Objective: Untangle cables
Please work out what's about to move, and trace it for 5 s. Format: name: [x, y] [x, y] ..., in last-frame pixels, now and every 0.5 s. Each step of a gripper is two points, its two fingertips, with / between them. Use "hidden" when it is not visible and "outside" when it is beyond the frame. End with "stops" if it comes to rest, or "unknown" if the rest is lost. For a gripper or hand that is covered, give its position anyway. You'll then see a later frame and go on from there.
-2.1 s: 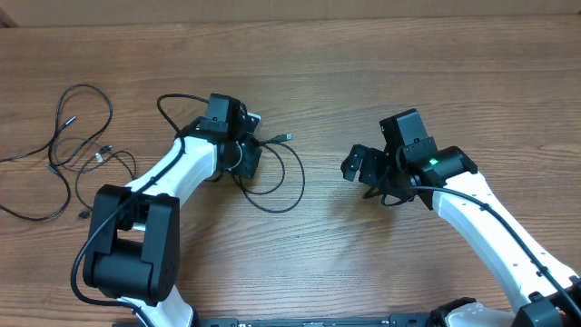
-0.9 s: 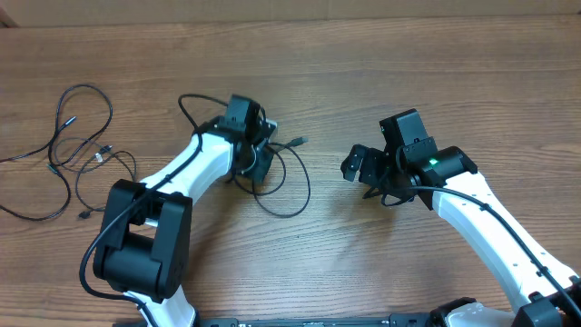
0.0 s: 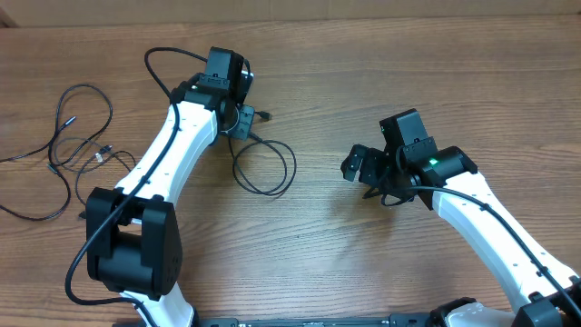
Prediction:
black USB cable: [262, 160] [264, 163] [266, 163] [272, 160] [270, 163] [269, 164] [265, 158] [262, 151] [247, 141] [181, 120] [116, 100]
robot's left gripper: [234, 123]/[234, 123] [250, 133]/[250, 133] [265, 136]/[265, 136] [304, 105]/[304, 105] [276, 124]/[286, 124] [247, 153]/[264, 154] [251, 169]/[266, 171] [261, 175]/[261, 175] [209, 68]/[209, 68] [28, 4]/[28, 4] [15, 23]/[15, 23]
robot's right gripper: [346, 168]/[385, 182] [346, 168]/[385, 182] [338, 163]/[376, 176] [324, 167]/[359, 175] [319, 169]/[353, 174] stops

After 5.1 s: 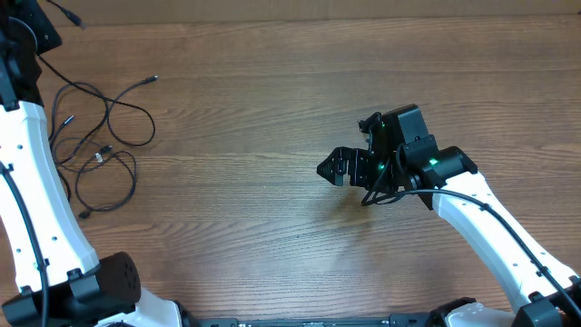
black USB cable: [103, 95] [105, 107] [107, 119] [109, 126] [109, 119] [104, 124] [95, 136] [107, 144] stops
robot's left gripper: [17, 24]/[17, 24] [26, 74]/[26, 74] [17, 125]/[17, 125] [30, 118]/[30, 117] [38, 123]/[38, 123] outside outside [19, 145]/[4, 97] [91, 106]/[113, 79] [157, 111]/[203, 95] [181, 130]/[230, 123]
robot's right gripper: [321, 171]/[356, 177] [321, 171]/[356, 177] [321, 171]/[357, 177] [321, 171]/[357, 177] [322, 172]/[357, 178] [322, 173]/[357, 179] [322, 172]/[357, 178] [322, 172]/[357, 178] [322, 172]/[357, 178] [335, 170]/[374, 177] [354, 147]/[398, 152]

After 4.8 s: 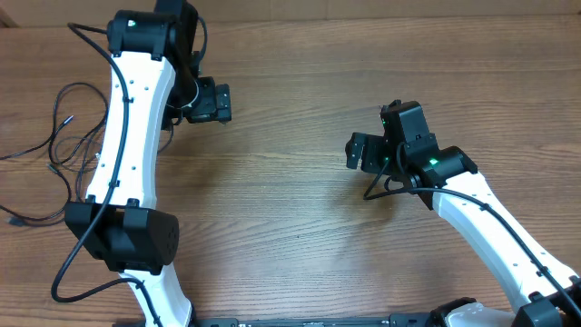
robot's left gripper: [174, 129]/[224, 121] [180, 163]/[228, 157] [154, 185]/[207, 175] [141, 203]/[196, 192] stops
robot's right gripper: [350, 150]/[392, 156] [383, 148]/[429, 159] [400, 164]/[447, 175] [408, 181]/[458, 186] [407, 183]/[457, 188] [413, 174]/[464, 175] [417, 171]/[468, 165] [416, 178]/[465, 171] [407, 183]/[457, 171] [404, 188]/[452, 178] [403, 189]/[450, 178]

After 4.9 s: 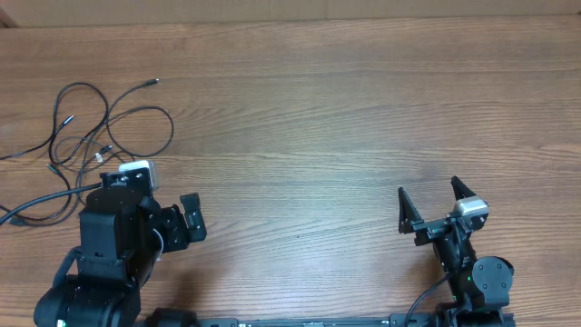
robot's left gripper: [142, 207]/[196, 196] [142, 207]/[196, 196] [142, 207]/[196, 196] [141, 201]/[192, 190] [145, 199]/[192, 190] [143, 184]/[190, 179] [160, 189]/[209, 192] stops

